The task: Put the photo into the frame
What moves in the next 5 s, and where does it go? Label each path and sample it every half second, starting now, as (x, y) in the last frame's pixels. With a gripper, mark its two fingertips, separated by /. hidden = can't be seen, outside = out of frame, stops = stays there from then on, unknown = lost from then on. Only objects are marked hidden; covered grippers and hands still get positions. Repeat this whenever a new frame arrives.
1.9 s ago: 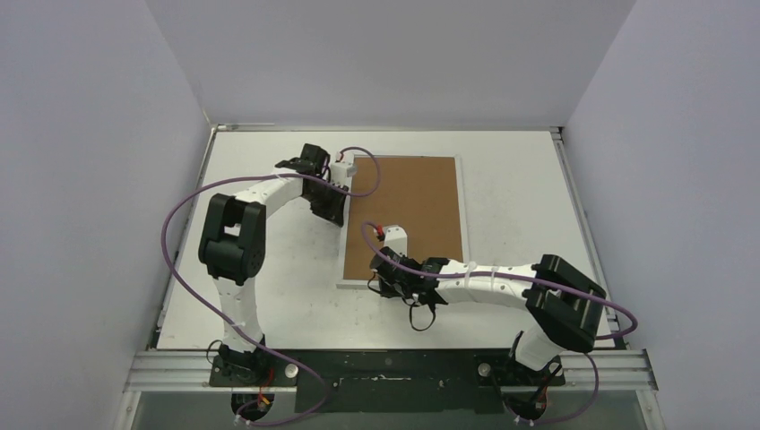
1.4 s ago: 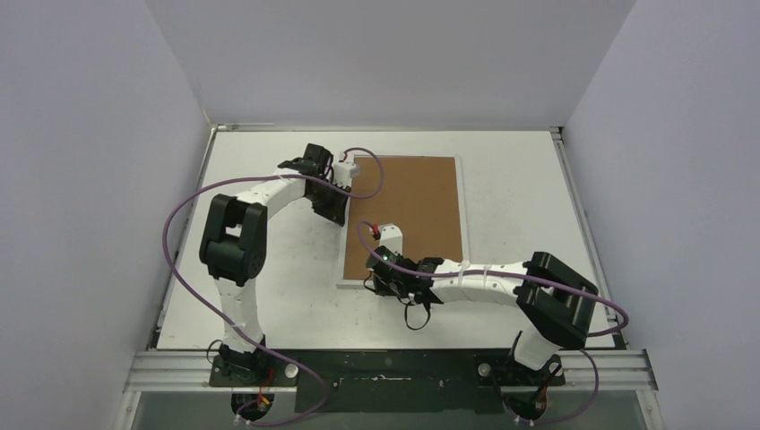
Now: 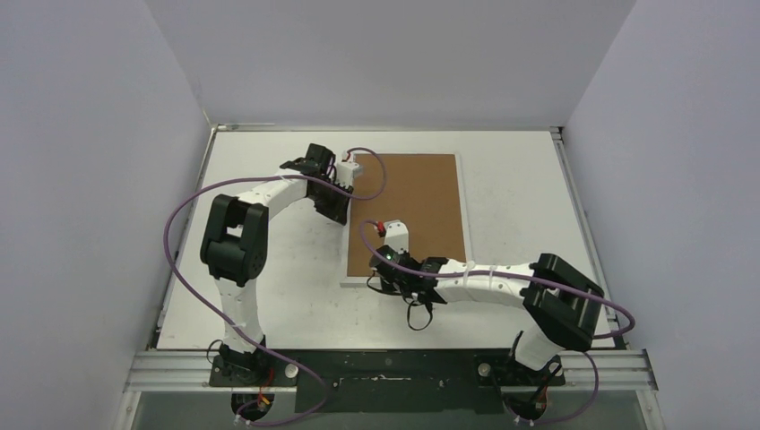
robot's right gripper: (383, 275)/(389, 274) (366, 266)/(370, 265) (333, 269)/(337, 268) (337, 271)/(341, 270) (342, 267)/(345, 266) (346, 268)/(349, 266) (353, 227)/(367, 223) (453, 230)/(473, 235) (461, 240)/(479, 248) (456, 241)/(471, 248) (452, 241)/(467, 248)

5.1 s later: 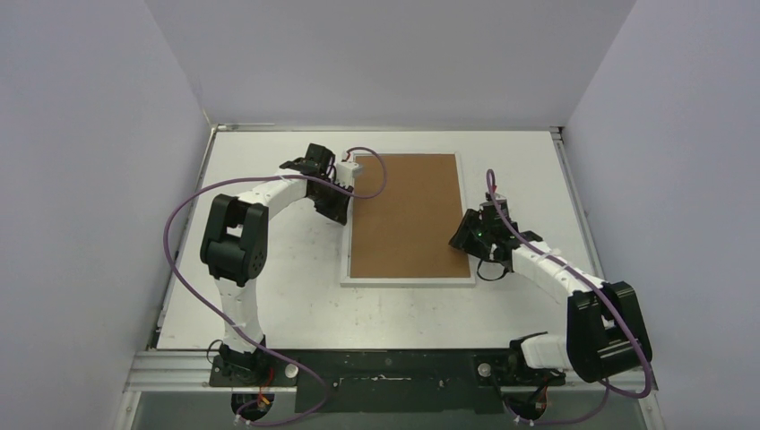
robot's left gripper: (342, 221)/(346, 223) (342, 221)/(346, 223) (342, 221)/(346, 223) (342, 221)/(346, 223) (342, 220)/(345, 222) (341, 219)/(345, 220) (340, 216)/(343, 217) (335, 219)/(339, 220) (359, 228)/(362, 230) (357, 239)/(360, 242) (356, 239)/(359, 242)
robot's right gripper: (451, 242)/(465, 248) (436, 242)/(450, 245) (416, 274)/(421, 274) (413, 278)/(417, 278) (407, 274)/(411, 274) (406, 272)/(409, 272) (405, 261)/(409, 261) (403, 250)/(408, 250) (419, 244)/(422, 244) (430, 236)/(434, 236) (447, 222)/(463, 227)

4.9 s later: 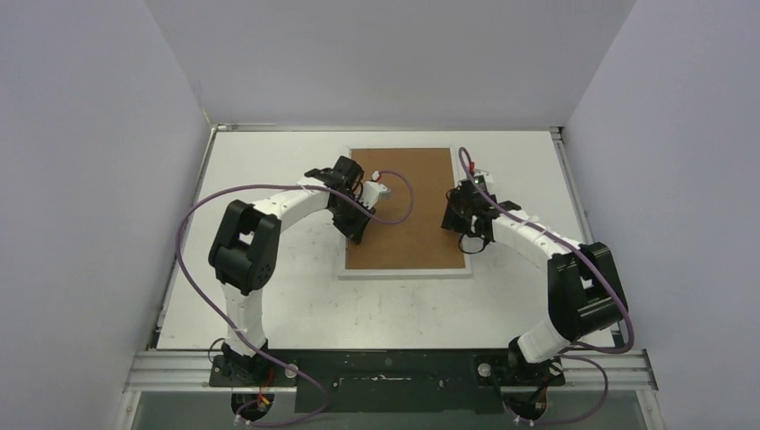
robot's left gripper: (356, 239)/(359, 242) (356, 239)/(359, 242) (356, 239)/(359, 242) (338, 210)/(345, 214) (339, 228)/(349, 230) (340, 229)/(349, 230) (339, 228)/(347, 230) (338, 228)/(346, 229) (337, 227)/(345, 229) (334, 226)/(343, 229) (338, 205)/(346, 209)

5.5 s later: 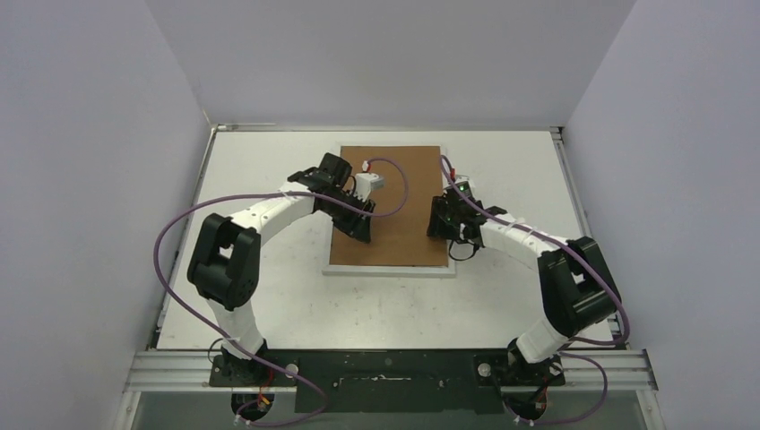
white picture frame with brown backing: (389, 207) (385, 207) (381, 207) (381, 207) (381, 207) (381, 207) (381, 207) (377, 217) (363, 248) (381, 269) (382, 271)
robot's left gripper: (362, 235)/(369, 240) (354, 239)/(361, 245) (338, 202)/(346, 206) (316, 198)/(325, 201) (314, 195)/(323, 197) (316, 188)/(325, 189) (304, 204)/(312, 206) (296, 197)/(306, 199) (314, 194)/(323, 197) (351, 195)/(358, 199) (258, 222)/(266, 228)
robot's right gripper: (429, 231)/(445, 233) (424, 227)/(439, 231) (421, 223)/(434, 226) (428, 216)/(447, 220) (437, 164)/(456, 169) (429, 131)/(452, 139) (421, 133)/(439, 138) (418, 148)/(434, 150) (432, 193)/(449, 198) (452, 220)/(475, 229) (450, 216)/(472, 226)

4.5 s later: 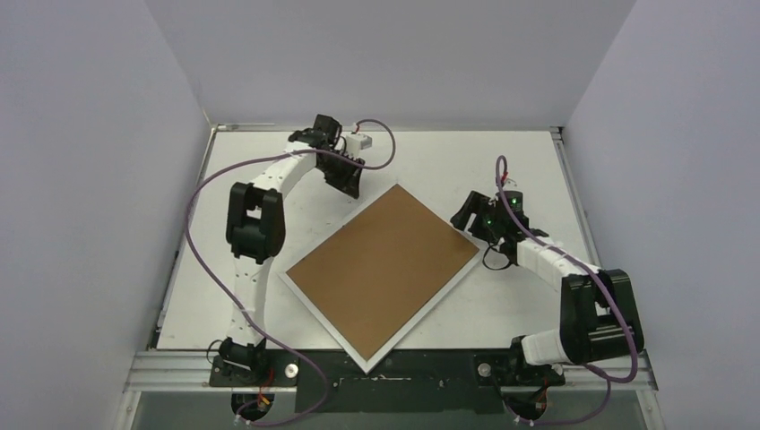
white picture frame with brown backing: (382, 271) (382, 271) (382, 271) (393, 267) (391, 249) (379, 238) stops
robot's left gripper: (349, 192)/(357, 196) (256, 231)/(264, 237) (269, 270)/(276, 279) (278, 253)/(285, 261) (292, 205)/(301, 211) (292, 182)/(301, 186) (277, 187)/(287, 191) stops
robot's right gripper: (453, 219)/(476, 228) (450, 216)/(472, 226) (448, 212)/(470, 222) (448, 220)/(469, 230) (451, 228)/(471, 240) (442, 229)/(465, 239) (395, 249)/(420, 229) (383, 289)/(392, 258) (376, 288)/(382, 258) (373, 284)/(380, 255) (375, 280)/(381, 251)

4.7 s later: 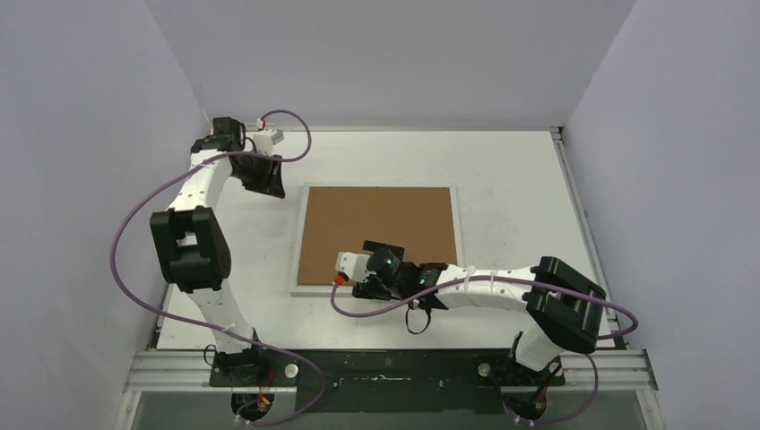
robot's left gripper: (274, 193)/(284, 195) (274, 191)/(284, 193) (277, 204)/(285, 209) (301, 253)/(303, 267) (302, 266)/(301, 283) (304, 274)/(302, 291) (303, 262)/(303, 276) (307, 264)/(305, 279) (304, 267)/(303, 281) (306, 257)/(305, 271) (308, 254)/(307, 267)
robot's right gripper: (374, 280)/(380, 251) (375, 280)/(381, 252) (374, 282)/(382, 252) (403, 229)/(436, 214) (440, 214)/(475, 215) (436, 214)/(471, 215) (433, 215)/(467, 215) (430, 216)/(464, 215) (430, 216)/(464, 215) (424, 212)/(458, 211) (398, 158)/(428, 158)

